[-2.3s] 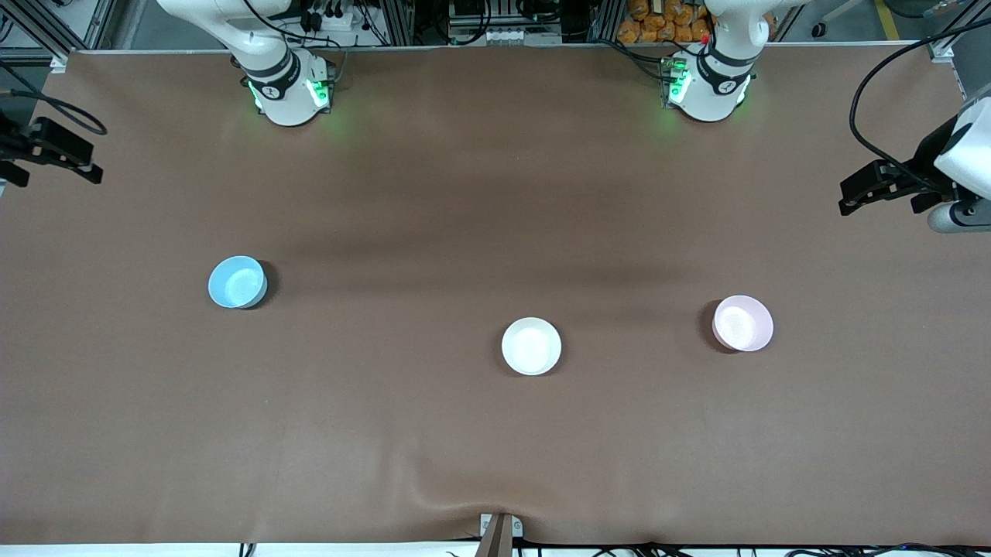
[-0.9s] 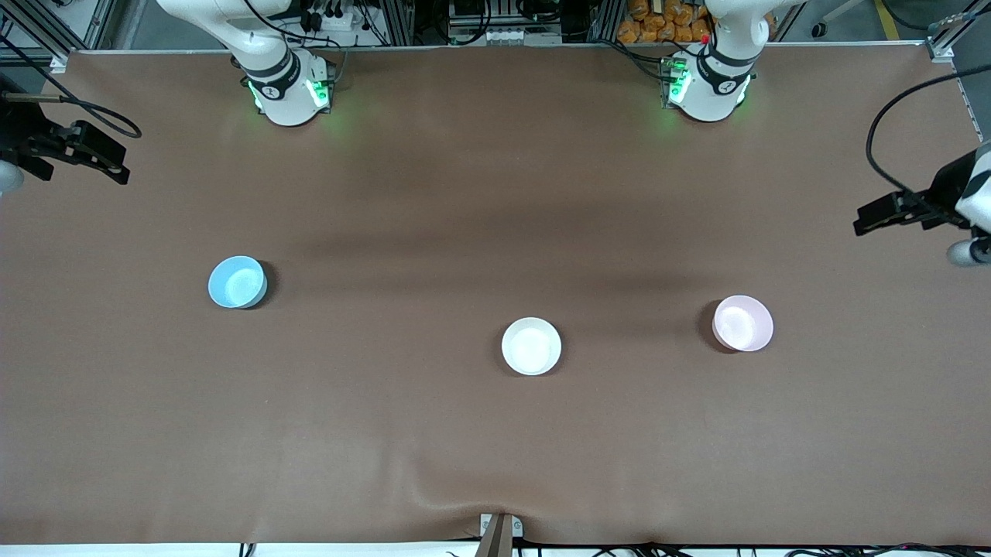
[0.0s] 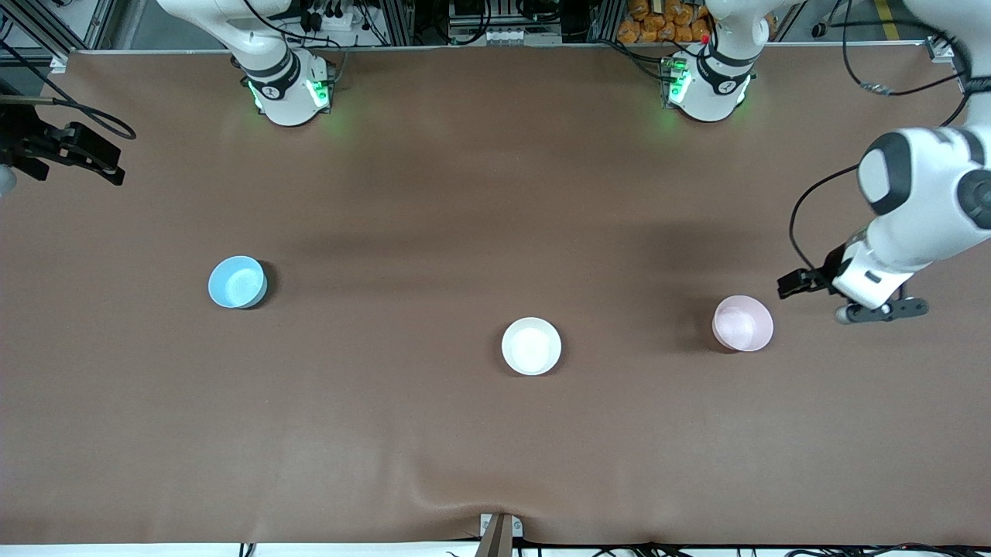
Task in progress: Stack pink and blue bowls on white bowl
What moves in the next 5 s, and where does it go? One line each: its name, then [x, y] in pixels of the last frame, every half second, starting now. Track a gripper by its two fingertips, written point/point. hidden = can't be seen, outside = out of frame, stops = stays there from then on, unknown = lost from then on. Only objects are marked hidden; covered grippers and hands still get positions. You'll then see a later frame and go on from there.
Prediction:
pink bowl: [743, 323] [743, 323] [743, 323] [736, 324] [689, 326] [613, 332] [552, 340] [529, 339] stops
robot's left gripper: [784, 295]/[828, 289] [773, 315]/[812, 309] [762, 320]/[796, 315] [756, 325]/[771, 323] [729, 329]/[730, 329] [634, 338]/[635, 338] [575, 348]/[576, 349] [554, 340]/[555, 340] [544, 339]/[563, 340] [556, 318]/[599, 314] [719, 301]/[770, 283]
robot's right gripper: [49, 174]/[119, 178] [49, 174]/[119, 179] [49, 174]/[118, 179] [48, 175]/[118, 180] [48, 176]/[118, 180] [48, 176]/[117, 181] [47, 176]/[117, 181] [45, 176]/[115, 181] [45, 176]/[115, 181] [49, 179]/[118, 184] [111, 227]/[173, 229]

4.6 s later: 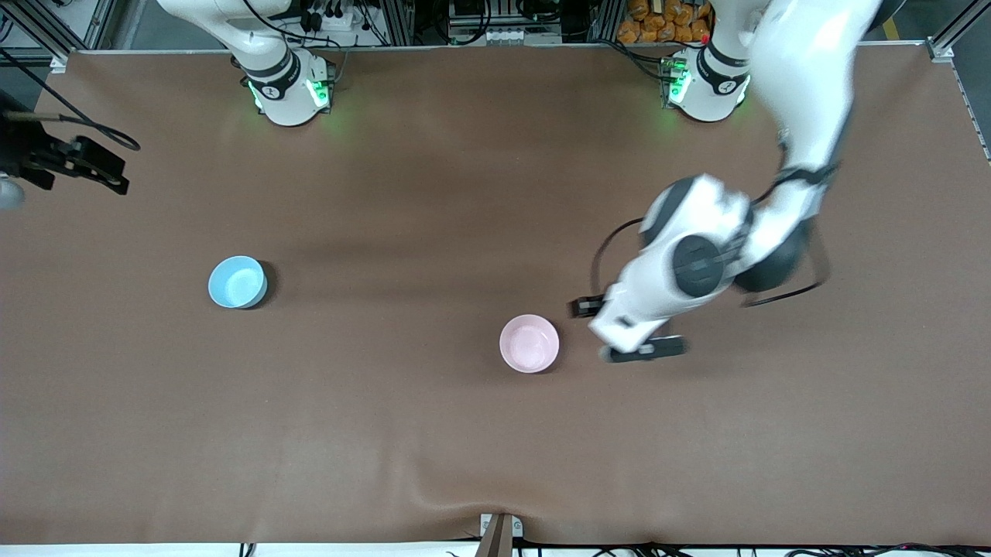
blue bowl: [237, 282] [237, 282] [237, 282] [237, 282] [237, 282] [238, 282] [250, 282] [299, 294] [418, 295] [487, 325] [523, 342]
robot's left gripper: [578, 313]/[625, 307] [762, 291]/[814, 272] [878, 224]/[937, 205] [871, 203]/[932, 183] [856, 195]/[918, 176] [851, 197]/[912, 179] [851, 198]/[912, 179] [851, 198]/[913, 180] [849, 205]/[910, 187] stops
robot's right gripper: [54, 183]/[123, 188] [132, 243]/[192, 243] [198, 288]/[246, 289] [203, 287]/[246, 287] [182, 287]/[218, 286] [211, 283]/[229, 282] [222, 282]/[223, 282] [275, 291]/[276, 291] [399, 285]/[400, 286] [469, 309]/[470, 310] [504, 325]/[505, 326]

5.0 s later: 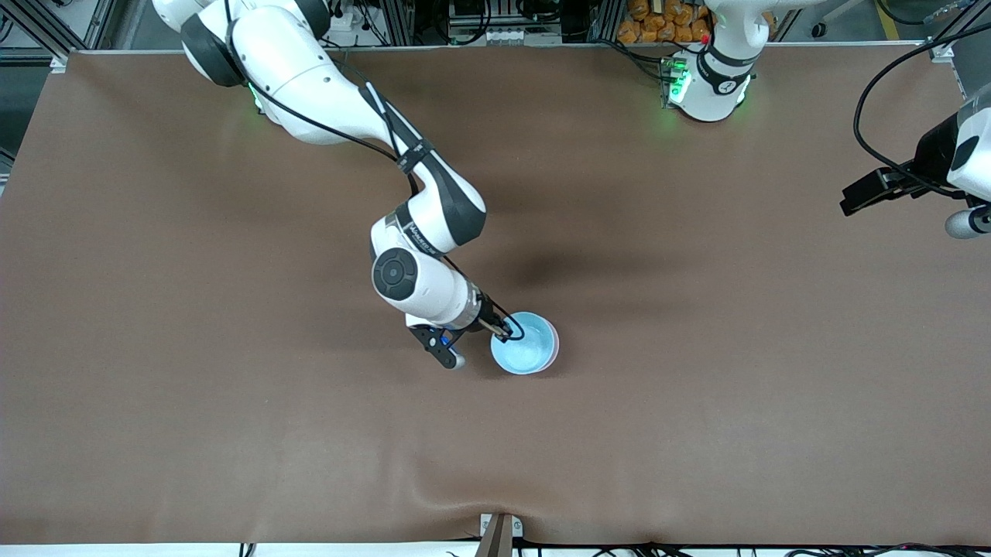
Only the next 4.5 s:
robot's right gripper: [504, 325]/[505, 326] [508, 323]/[508, 324] [500, 315]/[516, 328] [444, 308]/[479, 336] [298, 330]/[342, 345] [141, 304]/[194, 307] [65, 198]/[127, 200] [75, 203]/[138, 205] [76, 198]/[141, 197] [75, 197]/[141, 197]

